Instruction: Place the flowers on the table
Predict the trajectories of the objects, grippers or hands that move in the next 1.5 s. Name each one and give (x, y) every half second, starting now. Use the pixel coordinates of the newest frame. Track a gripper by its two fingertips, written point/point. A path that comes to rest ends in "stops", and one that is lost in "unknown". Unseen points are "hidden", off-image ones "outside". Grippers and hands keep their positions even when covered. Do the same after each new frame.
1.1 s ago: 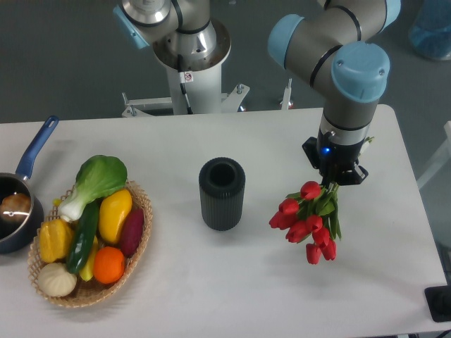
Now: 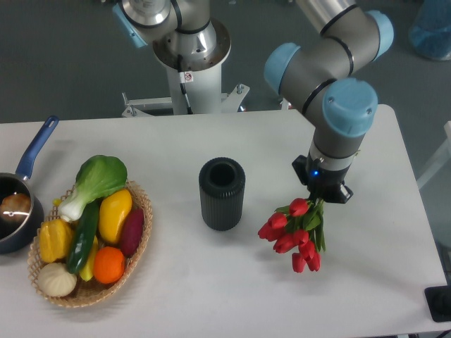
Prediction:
red tulip bouquet: (301, 228) (287, 240) (280, 242) (280, 242)
black robot gripper: (312, 199)/(319, 204) (297, 209)/(310, 218) (292, 200)/(325, 224) (309, 196)/(348, 222)

